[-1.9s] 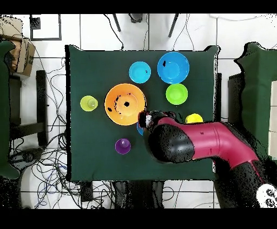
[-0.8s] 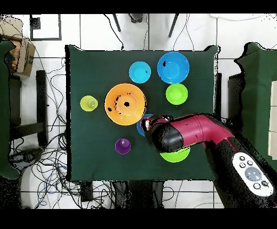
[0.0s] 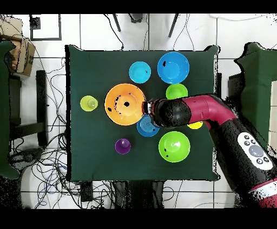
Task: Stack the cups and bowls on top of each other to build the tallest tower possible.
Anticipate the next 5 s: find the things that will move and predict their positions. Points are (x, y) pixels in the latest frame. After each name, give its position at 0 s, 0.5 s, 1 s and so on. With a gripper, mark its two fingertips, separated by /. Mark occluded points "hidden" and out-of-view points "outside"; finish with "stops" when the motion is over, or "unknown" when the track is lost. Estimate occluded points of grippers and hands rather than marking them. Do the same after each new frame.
gripper: (148, 103)/(157, 103) (149, 95)/(158, 93) (143, 85)/(152, 83) (140, 86)/(147, 81) (145, 84)/(152, 79) (150, 79)/(158, 74) (153, 76)/(160, 71) (152, 76)/(160, 72) (152, 78)/(160, 74) (156, 77)/(164, 74) (163, 73)/(171, 69)

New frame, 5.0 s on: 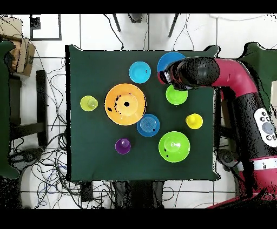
gripper: (160, 76)/(167, 72) (164, 72)/(172, 68) (163, 69)/(171, 66) (161, 66)/(169, 62) (160, 67)/(167, 63) (160, 68)/(168, 64) (159, 69)/(167, 65) (161, 73)/(168, 69) (159, 73)/(167, 69) (160, 75)/(168, 71) (157, 75)/(164, 71)

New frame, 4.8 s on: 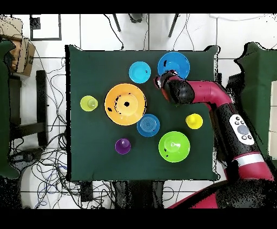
large blue bowl: (174, 68) (174, 68) (174, 68) (174, 68) (174, 68) (174, 67) (174, 67) (174, 67) (176, 67) (179, 64) (181, 61)
gripper: (157, 75)/(164, 71) (156, 77)/(163, 73) (157, 79)/(164, 75) (158, 79)/(165, 75) (160, 78)/(163, 76) (161, 76)/(161, 76) (161, 75)/(161, 75) (161, 75)/(161, 75) (162, 73)/(162, 73) (166, 67)/(166, 67) (167, 64)/(167, 64)

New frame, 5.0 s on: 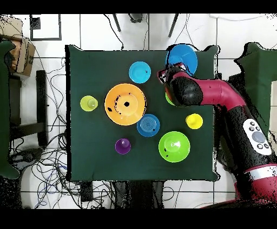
large blue bowl: (181, 61) (179, 59) (175, 56) (169, 53) (163, 57) (155, 70) (149, 88) (148, 94) (148, 97) (144, 101) (139, 101)
gripper: (167, 64)/(167, 64) (165, 64)/(165, 64) (157, 60)/(157, 60) (150, 58)/(150, 58) (144, 62)/(144, 62) (136, 76)/(136, 76) (131, 91)/(131, 91) (130, 95)/(130, 95) (131, 98)/(131, 98) (127, 101)/(127, 101) (118, 103)/(118, 103)

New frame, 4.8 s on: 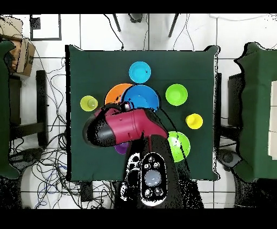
large blue bowl: (141, 103) (137, 99) (135, 96) (138, 97) (139, 100) (138, 101) (137, 99) (134, 96) (133, 97) stops
gripper: (123, 103)/(123, 103) (116, 101)/(116, 101) (118, 93)/(118, 93) (122, 95)/(122, 95) (124, 99)/(124, 99) (122, 100)/(122, 100) (121, 97)/(121, 97) (118, 93)/(118, 93) stops

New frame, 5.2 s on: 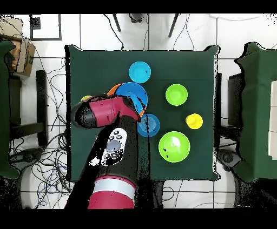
large blue bowl: (131, 99) (130, 99) (125, 103) stops
gripper: (115, 95)/(115, 95) (113, 95)/(114, 95) (111, 95)/(119, 95) (111, 95)/(120, 95) (116, 86)/(125, 86) (130, 73)/(140, 75) (139, 71)/(149, 73) (142, 79)/(151, 80) (142, 87)/(152, 88) (145, 86)/(154, 87) (141, 86)/(151, 87)

